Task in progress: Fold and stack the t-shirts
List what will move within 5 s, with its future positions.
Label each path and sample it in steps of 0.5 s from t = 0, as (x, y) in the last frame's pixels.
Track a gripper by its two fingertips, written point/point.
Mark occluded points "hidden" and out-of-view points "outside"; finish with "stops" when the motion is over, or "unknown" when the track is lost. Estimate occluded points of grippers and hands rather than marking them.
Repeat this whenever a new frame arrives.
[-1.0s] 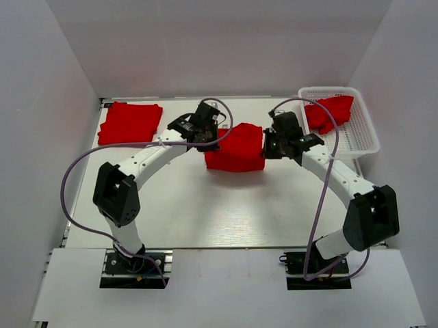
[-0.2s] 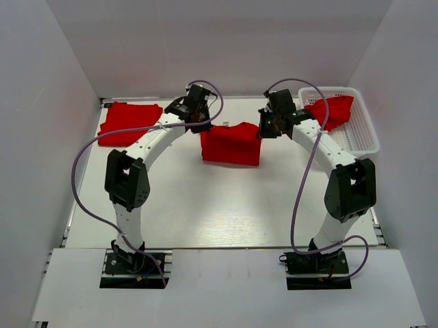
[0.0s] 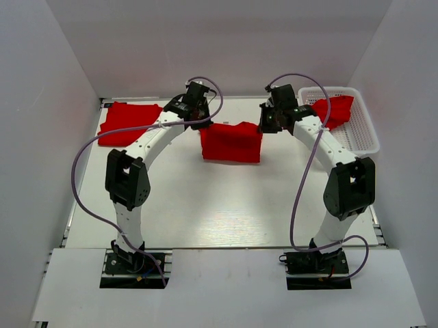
red t-shirt: (231, 142) (231, 142) (231, 140) (231, 138) (231, 138) (230, 138) (226, 138) (203, 127) (172, 117) (159, 117) (148, 114)
robot's left gripper: (207, 125)/(207, 125) (208, 122)/(208, 122) (202, 119)/(220, 114) (195, 126)/(214, 123) (197, 127)/(216, 129) (204, 129)/(217, 132) (212, 130)/(212, 130) (193, 108)/(194, 108) (164, 100)/(165, 100) (150, 99)/(151, 100) (141, 95)/(142, 95)
robot's right gripper: (259, 130)/(259, 130) (256, 128)/(256, 128) (247, 122)/(264, 124) (251, 126)/(269, 127) (246, 132)/(263, 132) (254, 135)/(272, 136) (271, 143)/(291, 145) (281, 150)/(302, 154) (286, 155)/(307, 159) stops

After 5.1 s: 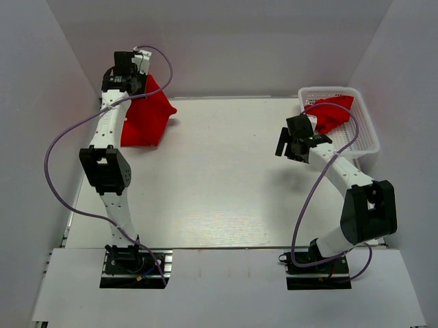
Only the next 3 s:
red t-shirt: (146, 113) (140, 113) (135, 114) (134, 120) (132, 123) stops
robot's left gripper: (139, 93)/(140, 94) (131, 92)/(132, 92) (120, 93)/(121, 93) (115, 104)/(116, 104) (96, 104)/(118, 104) (115, 113)/(137, 109) (179, 152)/(200, 153)
robot's right gripper: (283, 154)/(303, 159) (281, 155)/(301, 160) (279, 151)/(299, 156) (277, 149)/(298, 153) (277, 146)/(297, 151) (280, 150)/(300, 155) (275, 164)/(296, 168)

